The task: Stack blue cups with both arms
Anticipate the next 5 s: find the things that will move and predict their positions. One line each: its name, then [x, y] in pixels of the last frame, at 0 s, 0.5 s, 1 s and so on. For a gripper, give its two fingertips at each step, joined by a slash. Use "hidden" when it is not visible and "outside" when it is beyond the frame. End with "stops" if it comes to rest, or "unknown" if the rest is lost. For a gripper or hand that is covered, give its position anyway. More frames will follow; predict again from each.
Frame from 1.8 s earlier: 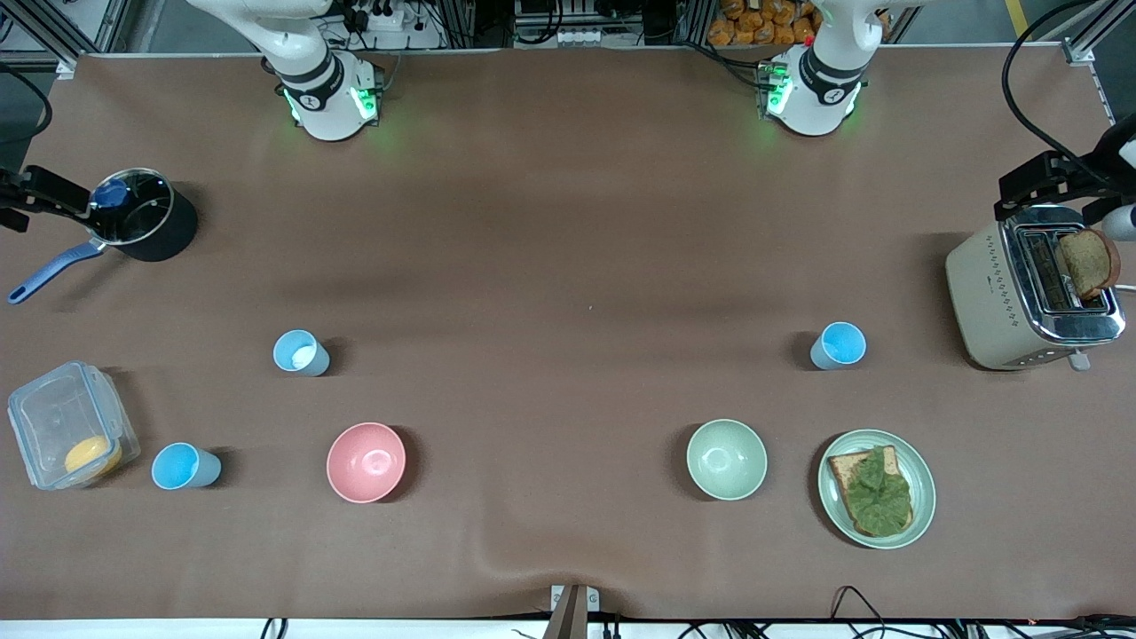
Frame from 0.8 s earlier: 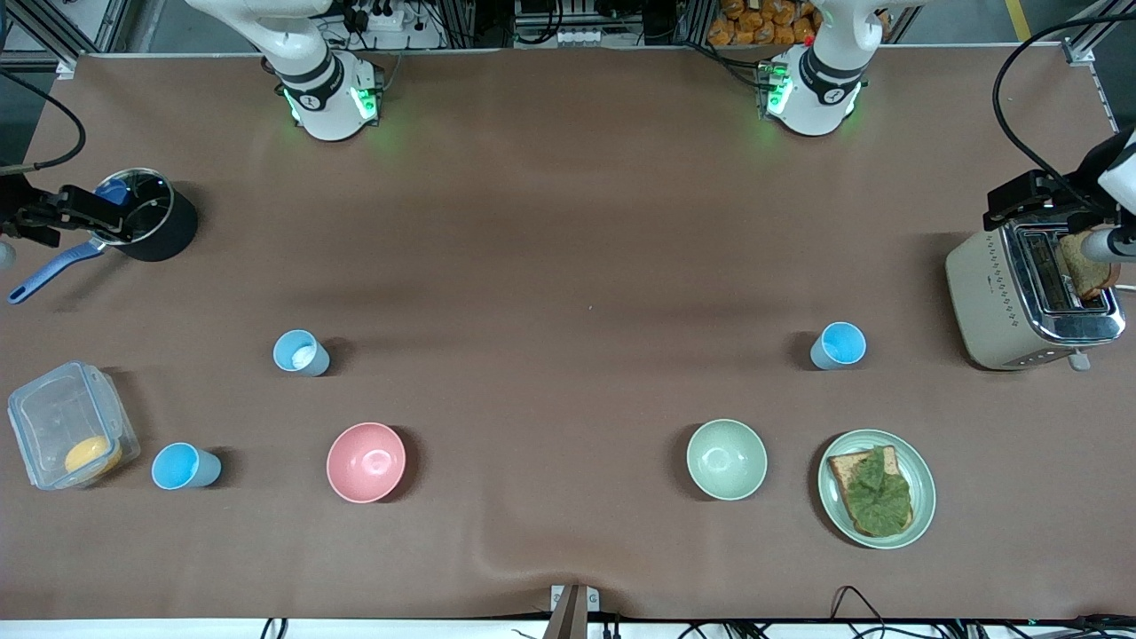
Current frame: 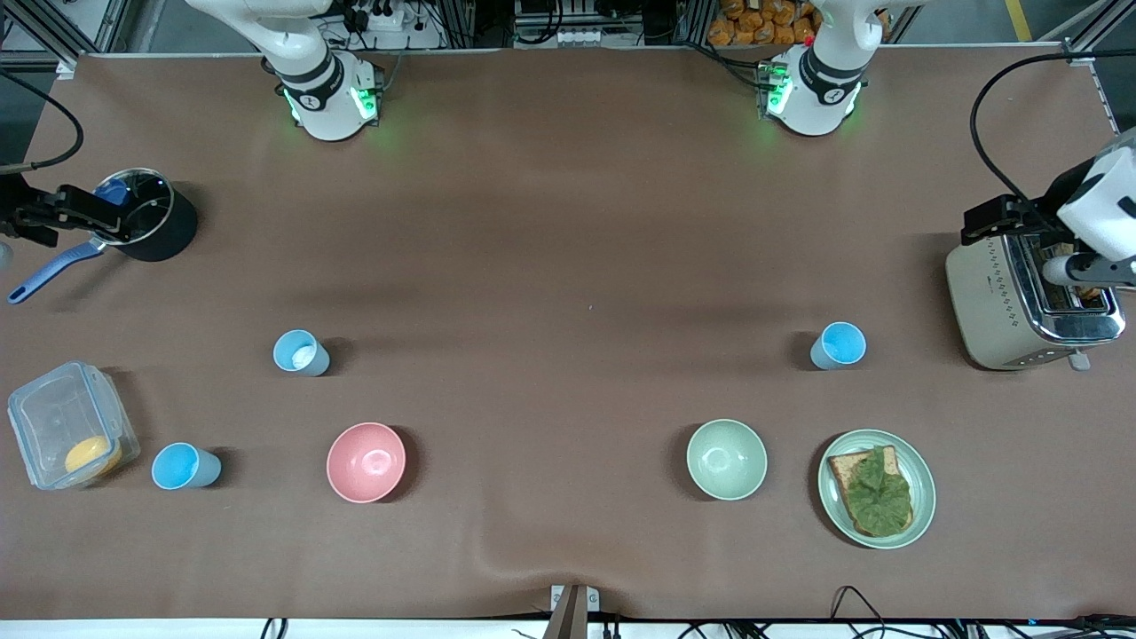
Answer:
pale blue cup: [300, 353] [300, 353] [300, 353] [300, 353] [300, 353] [300, 353] [300, 353] [300, 353] [301, 353] [307, 348] [428, 317]
bright blue cup: [838, 346] [838, 346] [838, 346] [838, 346] [838, 346] [838, 346] [838, 346] [845, 346] [877, 359] [889, 364] [875, 363]
robot's left gripper: [965, 240]/[1038, 242] [947, 250]/[1017, 252] [906, 282]/[967, 282] [886, 310]/[942, 310] [864, 333]/[916, 332] [850, 340]/[899, 339] [845, 343]/[887, 343] [860, 349]/[865, 349] [899, 362]/[900, 362] [910, 365]/[912, 365] [895, 364]/[897, 364]
robot's right gripper: [59, 240]/[126, 235] [58, 240]/[125, 235] [58, 240]/[125, 235] [58, 240]/[125, 235] [58, 240]/[125, 235] [90, 256]/[154, 250] [145, 302]/[203, 296] [210, 343]/[261, 337] [253, 351]/[297, 348] [289, 346]/[302, 345] [399, 323]/[401, 323]

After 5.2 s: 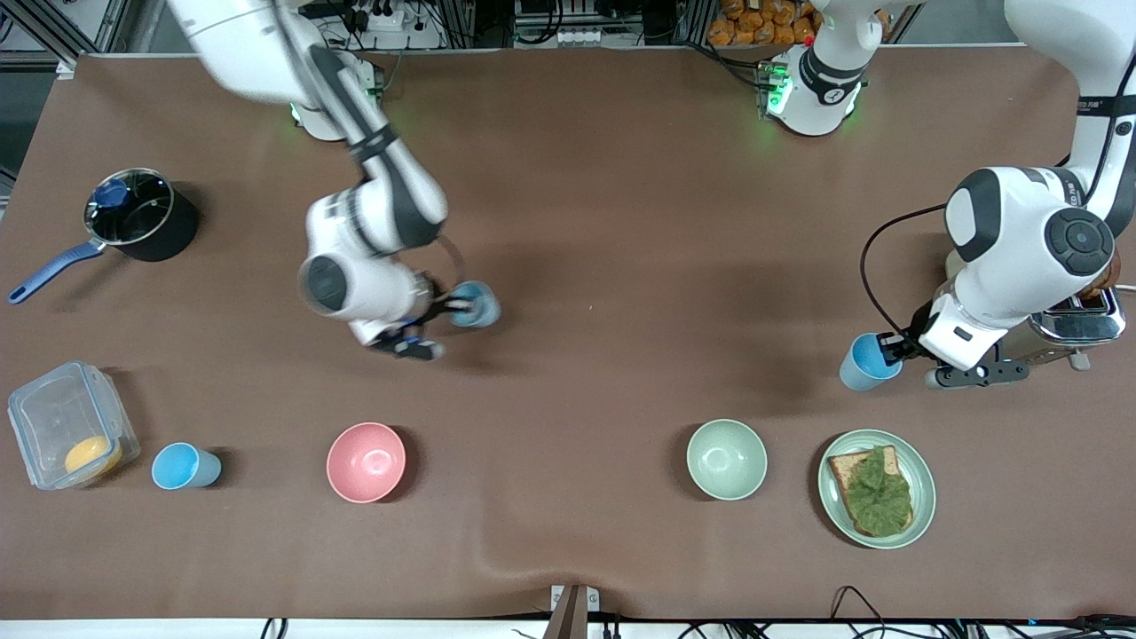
pale blue cup: [472, 305] [587, 272] [591, 285] stops
bright blue cup: [870, 362] [828, 350] [771, 329] [744, 323] [707, 311] [645, 292] [594, 280] stops
robot's left gripper: [890, 362]/[892, 362] [847, 351]/[848, 351] [788, 330]/[790, 330] [756, 320]/[757, 320] [738, 317]/[740, 316] [657, 287]/[658, 287] [610, 277]/[612, 277] [610, 279]/[612, 279] [613, 270]/[615, 270] [593, 275]/[616, 270] [681, 341]/[736, 319]
robot's right gripper: [457, 305]/[458, 305] [576, 269]/[577, 269] [579, 283]/[580, 284] [573, 277]/[601, 286] [520, 283]/[568, 297] [392, 307]/[453, 314] [188, 313]/[250, 306] [96, 304]/[164, 295] [90, 276]/[158, 267] stops

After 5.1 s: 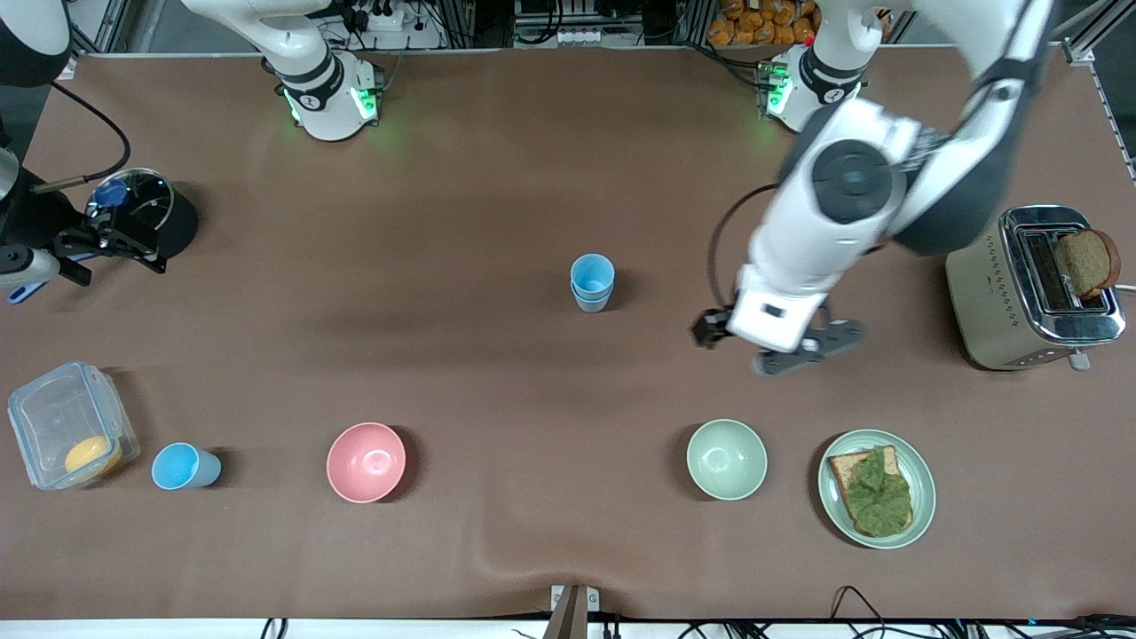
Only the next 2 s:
robot's left gripper: [713, 345]/[770, 323] [904, 300]/[976, 285] [954, 231]/[1035, 224] [941, 220]/[1022, 220] [945, 215]/[1027, 216]
robot's right gripper: [91, 279]/[161, 268] [85, 269]/[154, 258] [81, 263]/[149, 255] [167, 292]/[230, 275] [173, 300]/[236, 284]

